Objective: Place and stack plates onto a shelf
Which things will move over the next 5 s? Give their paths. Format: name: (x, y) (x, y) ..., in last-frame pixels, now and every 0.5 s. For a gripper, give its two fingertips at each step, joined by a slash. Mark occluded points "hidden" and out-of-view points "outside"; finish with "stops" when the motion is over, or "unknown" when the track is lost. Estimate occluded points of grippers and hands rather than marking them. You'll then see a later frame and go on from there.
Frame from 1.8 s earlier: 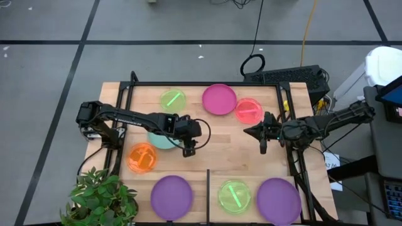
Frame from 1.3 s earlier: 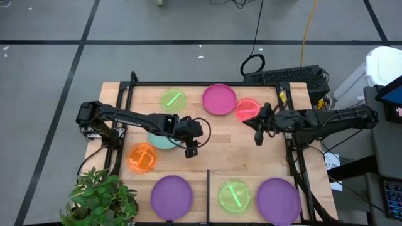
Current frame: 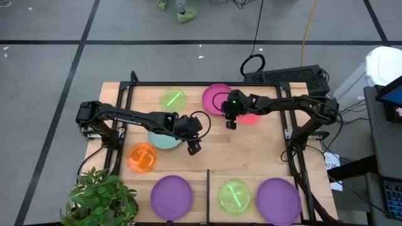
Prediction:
pink plate: (219, 99) (219, 99) (221, 99) (229, 104) (242, 114) (251, 135) (259, 162) (270, 179) (278, 186) (283, 192) (284, 196)
robot's right gripper: (221, 114)/(221, 111) (222, 113)/(222, 110) (222, 113)/(222, 112) (224, 110)/(224, 110) (246, 129)/(246, 129) (254, 146)/(254, 146) (256, 163)/(256, 163) (256, 183)/(256, 183) (266, 192)/(266, 192) (271, 198)/(271, 198) (269, 200)/(269, 200)

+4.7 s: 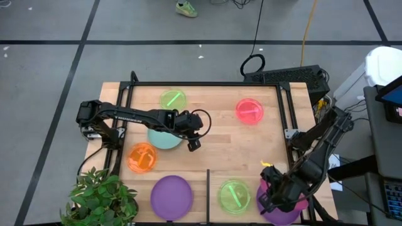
pink plate: (285, 194) (284, 197) (283, 198) (281, 198) stops
robot's left gripper: (199, 129)/(201, 136) (199, 130)/(201, 136) (199, 130)/(201, 136) (199, 130)/(201, 136) (199, 130)/(201, 136) (199, 130)/(201, 136) (197, 137)/(199, 143) (196, 139)/(199, 145) (196, 141)/(199, 146) (194, 148)/(198, 152) (179, 148)/(184, 151)
robot's right gripper: (270, 199)/(270, 199) (269, 202)/(269, 202) (270, 199)/(270, 199) (267, 204)/(267, 204) (265, 206)/(268, 204) (267, 202)/(270, 200) (264, 185)/(265, 184) (255, 153)/(255, 153) (251, 131)/(251, 131) (244, 126)/(245, 126) (247, 128)/(247, 128)

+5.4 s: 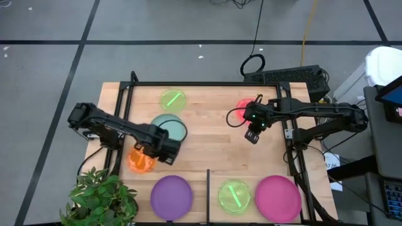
translucent orange plate: (142, 158) (142, 158) (142, 158) (144, 157) (148, 157) (151, 157) (169, 152) (204, 145) (224, 155) (240, 169) (252, 180)
robot's left gripper: (154, 155)/(160, 158) (152, 157)/(158, 160) (153, 156)/(159, 158) (155, 157)/(157, 158) (156, 157)/(156, 157) (162, 161)/(162, 161) (174, 162)/(174, 162) (194, 157)/(193, 158) (208, 153)/(208, 153) (226, 171)/(226, 172) (235, 191)/(235, 191)
robot's right gripper: (247, 130)/(248, 130) (247, 133)/(247, 133) (247, 133)/(247, 133) (246, 133)/(246, 133) (248, 131)/(248, 131) (249, 131)/(249, 131) (248, 130)/(248, 130) (250, 130)/(250, 130) (260, 126)/(260, 126) (260, 123)/(260, 123) (262, 121)/(262, 121)

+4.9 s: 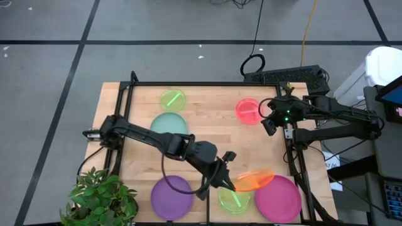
translucent orange plate: (252, 180) (250, 180) (250, 177) (250, 176) (250, 185) (246, 188) (240, 189) (239, 190) (237, 192) (236, 194) (235, 195)
robot's left gripper: (235, 190)/(235, 191) (233, 189)/(233, 189) (235, 187)/(235, 187) (243, 178)/(243, 178) (239, 198)/(239, 198) (232, 203)/(232, 203) (228, 202)/(228, 202) (228, 201)/(228, 201) (227, 199)/(226, 203) (234, 193)/(234, 197) (246, 160)/(246, 163)
robot's right gripper: (261, 122)/(261, 122) (263, 121)/(263, 121) (265, 123)/(265, 123) (268, 124)/(268, 124) (269, 124)/(269, 124) (269, 124)/(269, 124) (269, 124)/(269, 124) (269, 124)/(269, 124) (269, 124)/(269, 124) (269, 124)/(269, 124) (267, 128)/(267, 128)

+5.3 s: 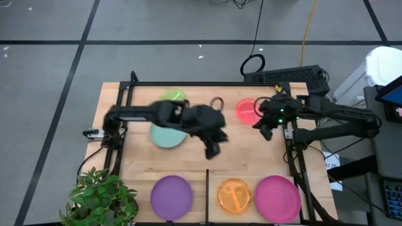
teal plate: (168, 130) (168, 130) (168, 130) (168, 130) (168, 130) (169, 130) (169, 130) (170, 129) (177, 127) (184, 125) (192, 123)
robot's left gripper: (227, 136)/(228, 140) (190, 121)/(191, 125) (177, 135)/(178, 138) (172, 139)/(174, 141) (169, 145)/(172, 147) (171, 142)/(175, 148) (175, 144)/(177, 146) (177, 144)/(177, 144) (179, 142)/(179, 142) (181, 147)/(181, 147) (183, 143)/(183, 143)
robot's right gripper: (252, 126)/(252, 126) (235, 122)/(235, 122) (235, 126)/(235, 126) (235, 130)/(235, 130) (235, 130)/(235, 130) (235, 130)/(235, 130) (234, 130)/(234, 130) (235, 136)/(235, 136) (235, 137)/(235, 137) (233, 135)/(233, 135) (233, 132)/(233, 132)

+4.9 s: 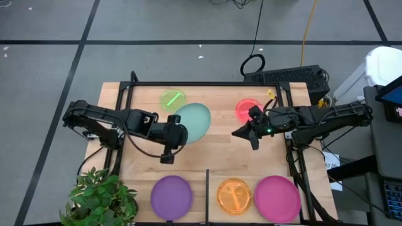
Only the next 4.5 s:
teal plate: (190, 124) (197, 120) (203, 112) (207, 104) (206, 102) (208, 102) (217, 109) (234, 123) (252, 136) (266, 163)
robot's left gripper: (185, 143)/(185, 144) (184, 139)/(184, 140) (193, 131)/(192, 131) (195, 120)/(195, 121) (196, 119)/(196, 119) (198, 119)/(198, 120) (205, 119)/(204, 127) (197, 112)/(202, 125) (189, 104)/(197, 117) (190, 109)/(199, 121)
robot's right gripper: (232, 133)/(232, 133) (244, 124)/(244, 124) (238, 105)/(238, 104) (225, 93)/(228, 88) (221, 89)/(223, 86) (222, 86)/(222, 86) (227, 85)/(227, 85) (241, 90)/(241, 90) (258, 111)/(258, 111) (263, 142)/(263, 142)

